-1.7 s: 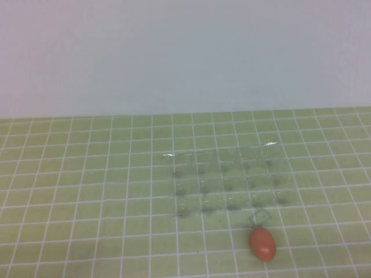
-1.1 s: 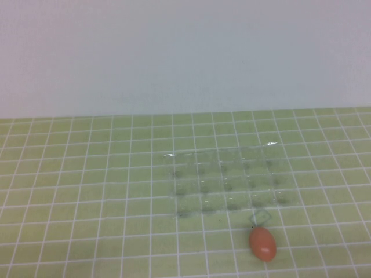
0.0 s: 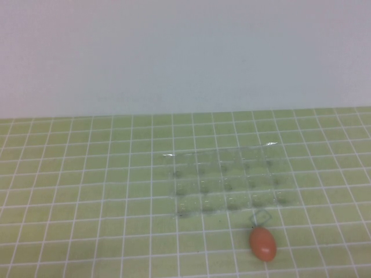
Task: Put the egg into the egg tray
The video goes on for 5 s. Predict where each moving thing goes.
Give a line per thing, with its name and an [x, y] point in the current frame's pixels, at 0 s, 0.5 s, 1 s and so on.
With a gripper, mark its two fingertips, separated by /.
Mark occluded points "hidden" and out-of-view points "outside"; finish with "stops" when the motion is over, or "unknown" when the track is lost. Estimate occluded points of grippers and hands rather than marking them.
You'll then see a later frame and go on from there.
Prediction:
brown egg: [263, 244] [263, 244] [263, 244] [263, 244] [263, 244] [263, 244] [263, 244] [263, 244] [248, 212] [232, 205] [217, 198]
robot's right gripper: outside outside outside [307, 243]/[308, 242] [250, 251]/[279, 235] [246, 240]/[275, 228] [242, 241]/[271, 231] [246, 245]/[268, 237] [231, 212]/[251, 204] [186, 188]/[205, 179] [191, 185]/[211, 178]

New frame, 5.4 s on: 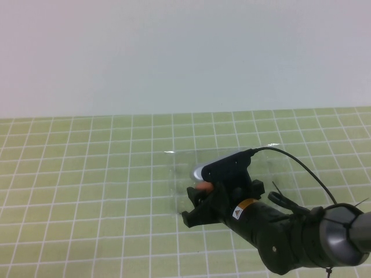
robot's right gripper: [192, 192]/[211, 184] [191, 193]/[211, 183] [191, 193]/[211, 183] [186, 164]/[208, 153] [233, 65]/[234, 64] [309, 86]/[309, 86] outside outside outside outside outside

